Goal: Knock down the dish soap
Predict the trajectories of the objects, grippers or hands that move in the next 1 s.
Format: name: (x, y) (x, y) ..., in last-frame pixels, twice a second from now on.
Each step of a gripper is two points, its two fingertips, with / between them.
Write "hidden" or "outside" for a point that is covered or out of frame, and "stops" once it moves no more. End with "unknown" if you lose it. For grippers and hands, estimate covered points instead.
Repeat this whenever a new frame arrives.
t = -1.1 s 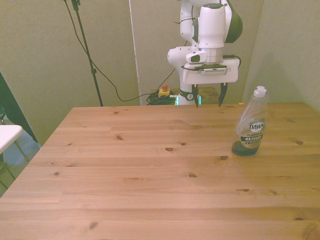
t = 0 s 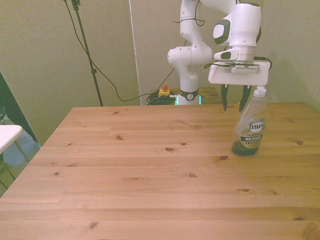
clear Dawn dish soap bottle: (250, 126) (254, 128) (263, 131)
robot gripper: (225, 111)/(240, 112) (236, 120)/(243, 121) (247, 135)/(249, 135)

